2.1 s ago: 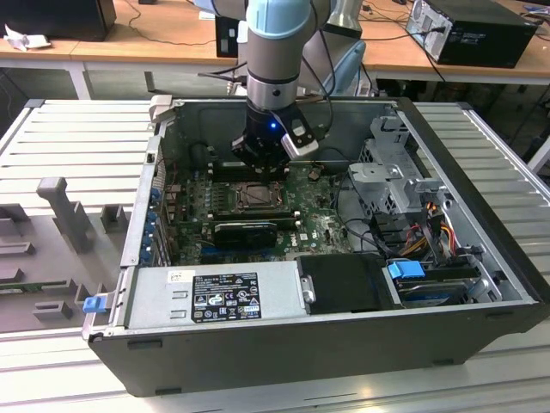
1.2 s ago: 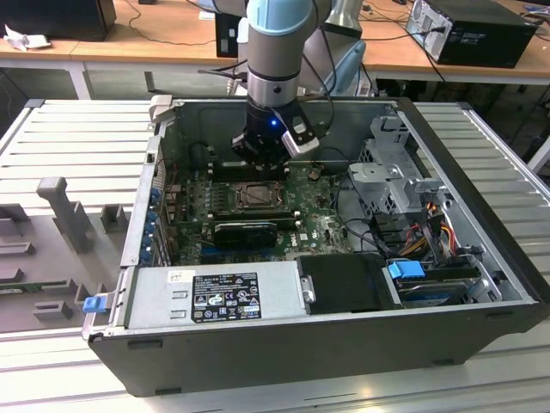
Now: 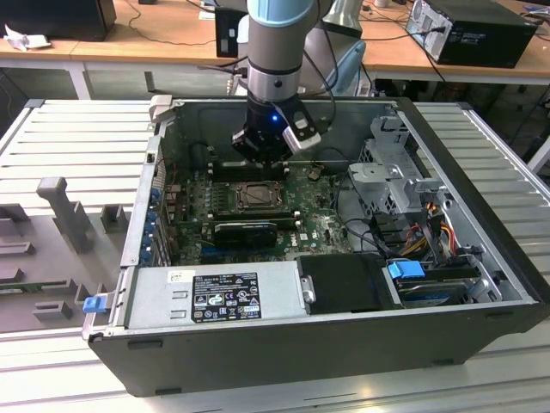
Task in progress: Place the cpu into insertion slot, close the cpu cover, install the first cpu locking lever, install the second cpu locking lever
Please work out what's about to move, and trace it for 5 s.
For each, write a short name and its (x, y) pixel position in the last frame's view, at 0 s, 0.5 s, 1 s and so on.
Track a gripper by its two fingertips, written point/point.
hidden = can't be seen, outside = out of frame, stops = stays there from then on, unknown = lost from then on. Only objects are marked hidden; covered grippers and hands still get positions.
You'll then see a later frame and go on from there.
gripper: (266, 177)/(266, 177) (266, 178)/(266, 178) (266, 179)/(266, 179) (267, 174)/(266, 174) (267, 168)/(267, 168) (268, 165)/(267, 165) (268, 167)/(268, 167) (269, 171)/(268, 171) (269, 173)/(269, 173) (270, 178)/(269, 178) (270, 183)/(270, 183)

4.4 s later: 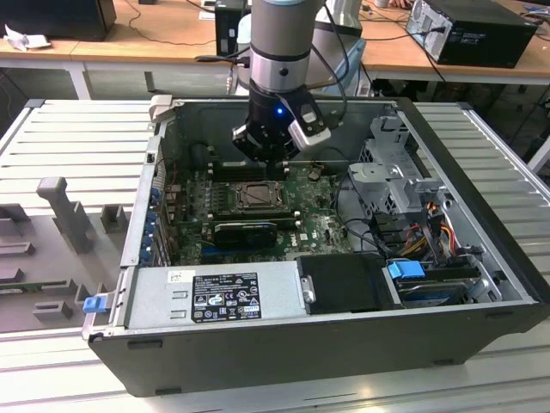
gripper: (270, 177)/(269, 177) (270, 182)/(270, 182) (271, 189)/(271, 189) (269, 195)/(269, 195) (266, 199)/(265, 199) (258, 201)/(258, 201) (255, 203)/(255, 203) (254, 205)/(254, 205) (249, 203)/(249, 203) (244, 205)/(244, 205) (242, 205)/(242, 205)

